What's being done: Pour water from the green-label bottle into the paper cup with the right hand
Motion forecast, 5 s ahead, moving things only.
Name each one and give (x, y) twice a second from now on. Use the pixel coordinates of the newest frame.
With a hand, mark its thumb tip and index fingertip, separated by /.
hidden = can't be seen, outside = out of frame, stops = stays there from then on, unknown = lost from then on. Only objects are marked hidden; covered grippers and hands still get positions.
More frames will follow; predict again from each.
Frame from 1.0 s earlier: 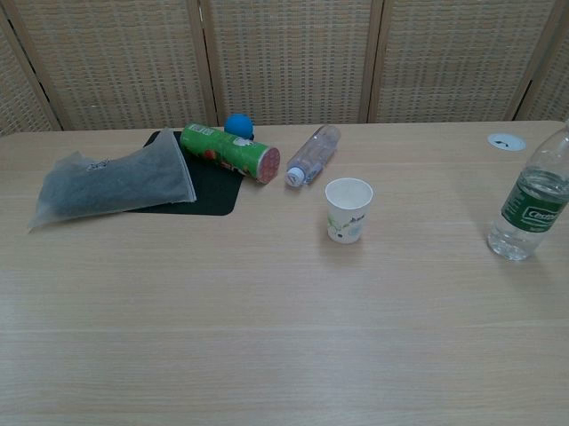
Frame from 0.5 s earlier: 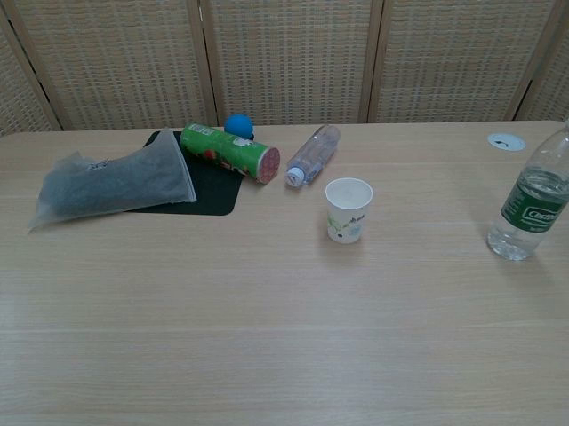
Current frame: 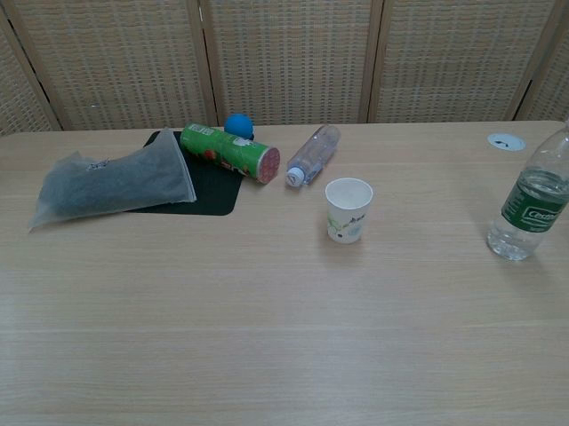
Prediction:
green-label water bottle: (539, 193) (539, 193) (538, 192) (534, 190) (533, 190) (526, 175) (506, 135) (467, 135) (449, 144) (447, 146) (443, 150)
right robot hand: outside outside (552, 228)/(552, 164) (510, 212)/(523, 170) (497, 208)/(504, 177) (490, 189)/(497, 172) (470, 167)/(476, 140) (447, 168)/(450, 137) (442, 176)/(436, 141) (448, 174)/(436, 140) (450, 178)/(435, 143)

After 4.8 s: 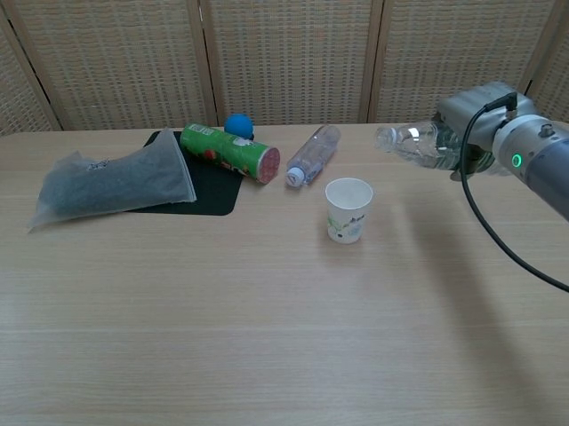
green-label water bottle: (446, 148) (439, 152) (436, 154) (434, 156) (437, 154) (435, 146) (441, 130) (459, 127) (449, 160) (445, 167) (450, 171)
right robot hand: (450, 177)/(437, 142) (449, 181)/(432, 146) (447, 183)/(429, 148) (447, 183)/(428, 149) (449, 182)/(431, 147) (433, 175)/(426, 139) (415, 160)/(421, 128) (421, 150)/(431, 130) (413, 179)/(425, 155) (413, 189)/(426, 158) (419, 195)/(442, 147)

